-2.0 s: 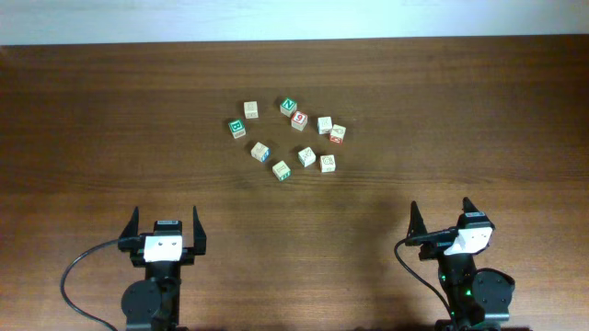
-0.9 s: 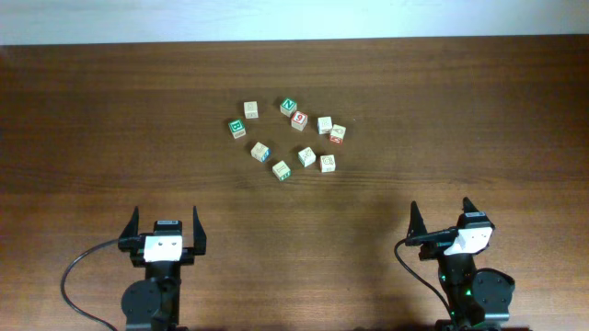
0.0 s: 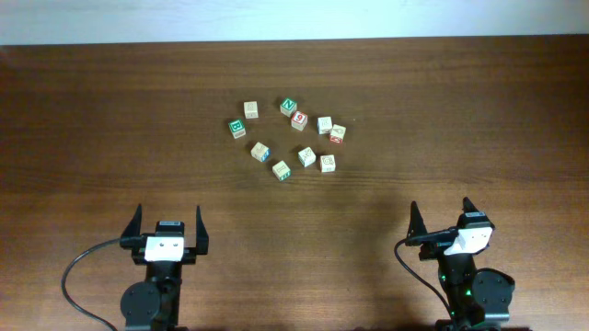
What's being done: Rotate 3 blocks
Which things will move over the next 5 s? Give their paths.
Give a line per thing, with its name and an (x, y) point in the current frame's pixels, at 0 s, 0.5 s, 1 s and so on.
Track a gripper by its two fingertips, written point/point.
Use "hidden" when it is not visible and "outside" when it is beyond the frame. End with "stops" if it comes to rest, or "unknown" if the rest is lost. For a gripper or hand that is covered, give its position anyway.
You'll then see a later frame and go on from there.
wooden block with blue H: (328, 164) (328, 164) (328, 164) (328, 164) (328, 164) (328, 164) (328, 164) (328, 164) (329, 168) (334, 178) (338, 189)
robot's left gripper: (143, 206)/(196, 207) (144, 207)/(196, 208) (143, 207)/(196, 208) (148, 206)/(200, 210) (149, 200)/(202, 206) (180, 137)/(227, 154) (191, 121)/(232, 130) (165, 128)/(208, 125) (159, 129)/(207, 124) stops
robot's right gripper: (415, 203)/(462, 199) (415, 203)/(462, 199) (415, 203)/(462, 199) (415, 203)/(462, 199) (411, 201)/(459, 193) (394, 160)/(434, 149) (332, 136)/(364, 131) (320, 157)/(346, 156) (317, 157)/(334, 157) (332, 179)/(340, 179) (330, 188)/(349, 188)

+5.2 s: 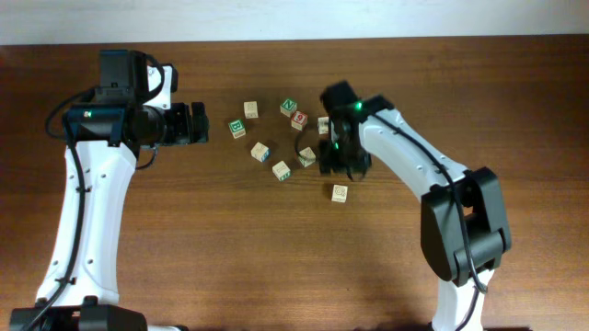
pale wooden picture block: (306, 156) hidden hidden hidden (326, 191) (326, 191) (326, 191) (326, 191) (326, 191) (326, 196) (326, 200)
wooden block with green side: (282, 170) (282, 170) (282, 170) (282, 170) (282, 170) hidden hidden (306, 199) stops
robot's right gripper: (320, 164)/(341, 163) (296, 161)/(314, 150) (311, 176)/(322, 174) (315, 189)/(334, 190) (268, 166)/(291, 156) (289, 181)/(298, 177) (297, 200)/(315, 196) (319, 142)/(339, 138) (324, 167)/(333, 167) (324, 184)/(327, 184) (337, 164)/(341, 165)

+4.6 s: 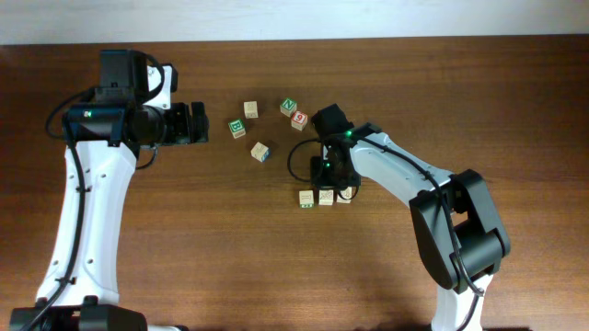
wooden block with blue H: (344, 194) (344, 194) (343, 201) (339, 202) (334, 202) (324, 200) stops
pale wooden picture block: (326, 197) (326, 200) (326, 200) (324, 200) (320, 200) (310, 200) stops
robot's left gripper: (159, 129)/(207, 124) (159, 129)/(207, 124) (159, 129)/(207, 124) (159, 129)/(207, 124) (159, 129)/(207, 124) (159, 129)/(207, 124) (162, 129)/(210, 124) (261, 180)/(261, 180) (290, 196)/(290, 196) (293, 201)/(293, 201) (293, 201)/(293, 201)
robot's right gripper: (322, 185)/(325, 185) (348, 157)/(352, 157) (344, 191)/(348, 191) (361, 210)/(365, 211) (343, 204)/(347, 205) (336, 203)/(339, 203) (337, 189)/(350, 191) (339, 198)/(349, 200) (338, 197)/(348, 199) (338, 197)/(348, 199) (339, 203)/(339, 203)

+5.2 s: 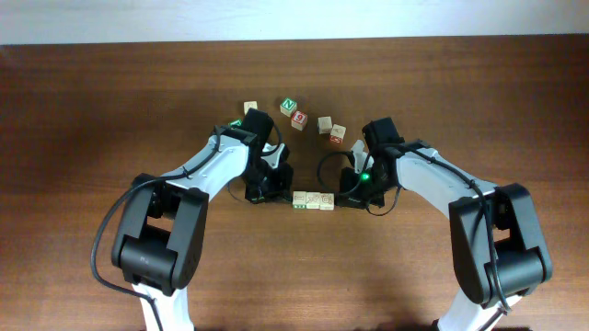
wooden block with blue H: (327, 201) (324, 200) (313, 195) (300, 194) stops
pale wooden picture block: (313, 200) (310, 200) (300, 197) stops
wooden block with green side: (299, 200) (297, 200) (286, 200) (295, 202) stops
robot's left gripper: (292, 201)/(292, 201) (290, 202)/(290, 202) (280, 202)/(280, 202) (289, 205)/(289, 205) (253, 163)/(253, 163) (134, 95)/(198, 89) (133, 95)/(197, 89) (134, 95)/(197, 90) (133, 95)/(196, 90) (133, 95)/(196, 89) (114, 106)/(175, 95)
robot's right gripper: (335, 203)/(335, 203) (332, 202)/(333, 202) (318, 195)/(318, 195) (296, 194)/(297, 194) (295, 179)/(297, 179) (393, 147)/(452, 139) (448, 167)/(517, 157) (436, 177)/(493, 169) (408, 205)/(454, 198) stops

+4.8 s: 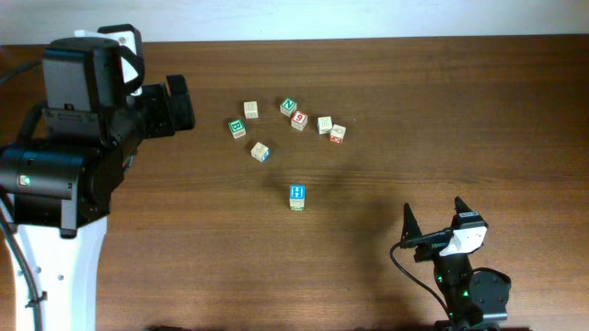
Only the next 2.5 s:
robot's left gripper: (117, 96)/(182, 88) (125, 158)/(178, 145) (139, 208)/(188, 199) (139, 211)/(190, 206) stops

